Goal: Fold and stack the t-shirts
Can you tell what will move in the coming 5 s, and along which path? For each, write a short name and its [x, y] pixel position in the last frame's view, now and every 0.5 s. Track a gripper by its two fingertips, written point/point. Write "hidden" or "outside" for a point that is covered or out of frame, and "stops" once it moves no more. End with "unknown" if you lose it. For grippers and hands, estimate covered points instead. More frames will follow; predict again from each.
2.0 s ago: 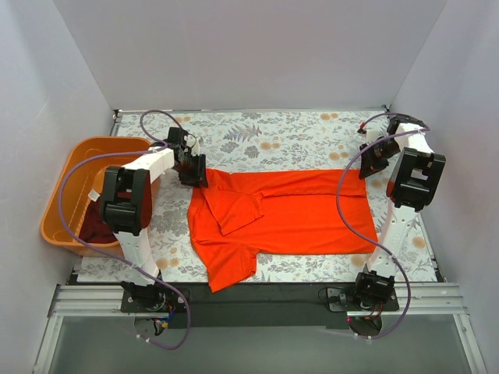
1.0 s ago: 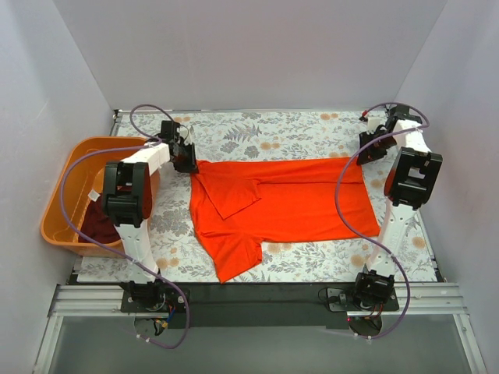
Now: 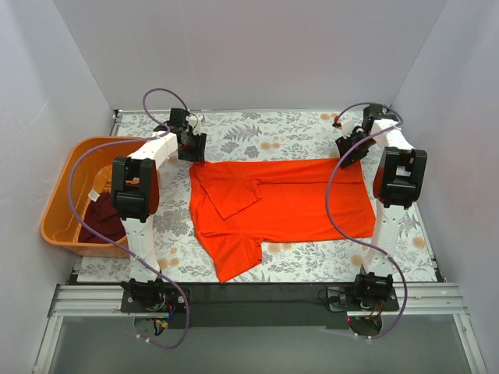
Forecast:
bright orange-red t-shirt: [274, 207] [274, 206] [273, 199] [273, 196] [273, 196] [273, 196] [273, 196] [274, 195] [277, 191] [279, 184] [280, 179]
robot's left gripper: [194, 161]/[204, 162] [191, 161]/[193, 161] [191, 149]/[198, 150] [188, 142]/[208, 153] [208, 225]/[216, 238] [207, 227]/[216, 241] [208, 236]/[215, 250] [209, 243]/[209, 245] [211, 216]/[212, 218] [217, 180]/[217, 182] [218, 171]/[218, 172]
robot's right gripper: [342, 167]/[348, 164] [345, 166]/[350, 163] [341, 162]/[354, 154] [350, 153]/[367, 133] [351, 234]/[355, 222] [357, 236]/[361, 223] [362, 227]/[362, 227] [362, 227]/[362, 227] [365, 214]/[365, 214] [363, 200]/[363, 200] [363, 190]/[363, 190]

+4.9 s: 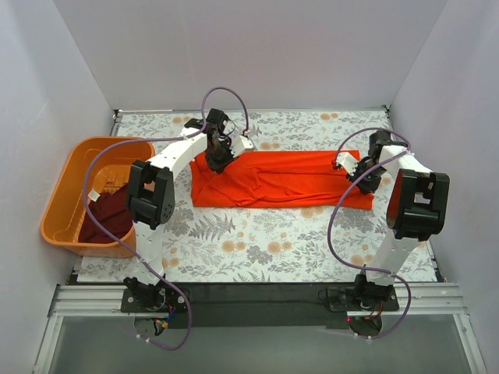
bright orange-red t-shirt: [280, 180] [279, 177] [279, 176] [279, 176] [279, 176] [280, 176] [281, 179] [281, 194] [280, 206] stops
robot's left gripper: [220, 172]/[221, 173] [216, 165]/[216, 166] [216, 163]/[217, 165] [190, 170]/[200, 177] [194, 192]/[205, 197] [196, 196]/[205, 200] [194, 198]/[195, 199] [187, 229]/[188, 230] [192, 203]/[200, 206] [200, 208]/[209, 210] [204, 212]/[207, 212]
robot's right gripper: [363, 193]/[363, 193] [363, 187]/[363, 187] [359, 183]/[360, 181] [373, 181]/[381, 175] [364, 197]/[372, 194] [365, 197]/[367, 196] [371, 198]/[371, 198] [373, 224]/[373, 224] [361, 193]/[367, 189] [307, 202]/[309, 199] [288, 205]/[291, 200]

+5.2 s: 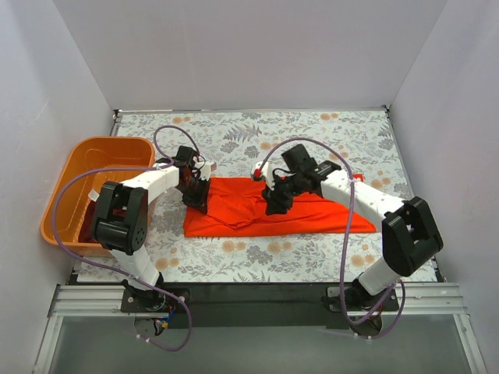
bright orange-red t-shirt: [280, 206] [280, 206] [280, 206] [279, 206] [278, 205] [278, 205] [278, 205] [278, 205] [279, 204] [280, 194] [278, 180]
robot's left gripper: [206, 212]/[207, 212] [209, 210]/[210, 210] [209, 210]/[211, 210] [207, 197]/[209, 197] [207, 186]/[208, 186] [205, 187]/[206, 187] [202, 206]/[203, 206] [202, 197]/[207, 198] [212, 212]/[215, 213] [217, 166]/[220, 167] [216, 138]/[224, 140]
robot's right gripper: [266, 213]/[267, 205] [238, 231]/[238, 218] [235, 223]/[235, 219] [237, 210]/[237, 210] [239, 186]/[239, 186] [238, 189]/[238, 189] [239, 199]/[239, 199] [262, 198]/[263, 191] [315, 186]/[317, 183] [329, 190]/[331, 186] [330, 205]/[331, 202]

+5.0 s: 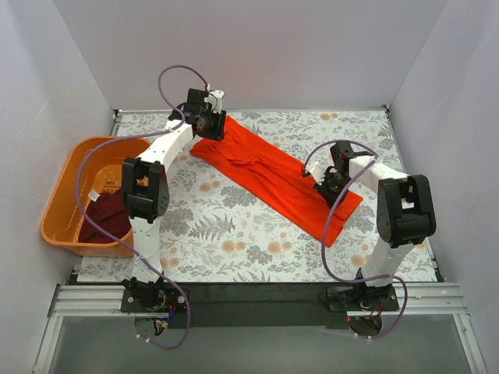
bright orange-red t-shirt: [278, 179] [282, 195] [282, 203] [278, 193] [272, 195] [265, 201] stops
robot's left gripper: [215, 135]/[224, 137] [216, 156]/[223, 158] [234, 166]/[239, 167] [240, 140]/[248, 143] [230, 125]/[248, 130] [202, 148]/[224, 159] [219, 227]/[222, 256] [233, 255]/[229, 274] [236, 262]/[233, 275] [238, 261]/[234, 275] [238, 267]/[235, 275]
robot's right gripper: [330, 207]/[331, 205] [322, 239]/[322, 238] [314, 234]/[315, 233] [315, 235]/[315, 235] [299, 248]/[299, 248] [283, 234]/[282, 219] [284, 264]/[276, 237] [294, 279]/[288, 266] [293, 277]/[290, 270] [290, 274]/[288, 271] [288, 271]/[288, 271]

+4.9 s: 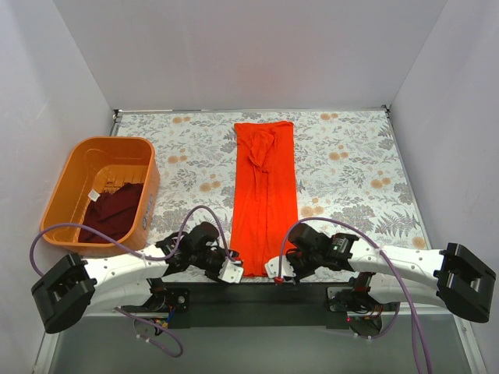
bright orange-red t-shirt: [265, 201] [265, 200] [265, 195] [265, 185] [264, 178] [264, 178] [264, 178] [264, 178] [264, 177] [264, 165] [264, 225]
robot's left gripper: [238, 265]/[233, 277] [239, 276]/[238, 278] [240, 242]/[240, 244] [242, 191]/[242, 194] [241, 176]/[241, 178] [239, 161]/[240, 172] [237, 193]/[237, 209] [238, 213]/[238, 229] [238, 216]/[238, 218] [239, 188]/[239, 190] [234, 234]/[234, 237]
robot's right gripper: [288, 272]/[288, 271] [289, 279]/[289, 279] [289, 249]/[289, 249] [289, 203]/[289, 203] [284, 185]/[284, 185] [288, 181]/[285, 167] [284, 215]/[281, 203] [290, 231]/[287, 222] [289, 221]/[289, 221] [293, 193]/[293, 193] [297, 241]/[297, 241]

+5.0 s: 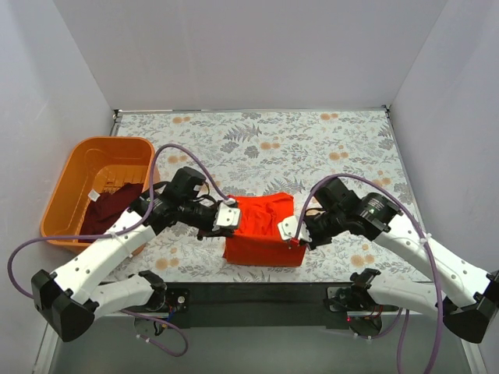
bright orange-red t-shirt: [264, 231] [263, 232] [262, 220] [260, 224] [259, 235] [258, 243] [258, 243] [257, 241] [253, 239] [250, 239] [257, 224]
robot's left gripper: [234, 234]/[234, 236] [232, 208]/[231, 210] [231, 194]/[231, 196] [229, 193]/[230, 194] [227, 217]/[227, 220] [223, 205]/[222, 217] [228, 209]/[228, 220] [228, 211]/[228, 213] [220, 215]/[220, 217] [222, 211]/[222, 213] [227, 197]/[227, 199]
robot's right gripper: [298, 241]/[298, 241] [294, 216]/[294, 216] [289, 196]/[289, 196] [285, 192]/[285, 192] [286, 225]/[286, 225] [282, 220]/[282, 220] [282, 222]/[282, 222] [282, 215]/[282, 215] [274, 209]/[274, 209] [276, 217]/[276, 217] [281, 200]/[281, 200]

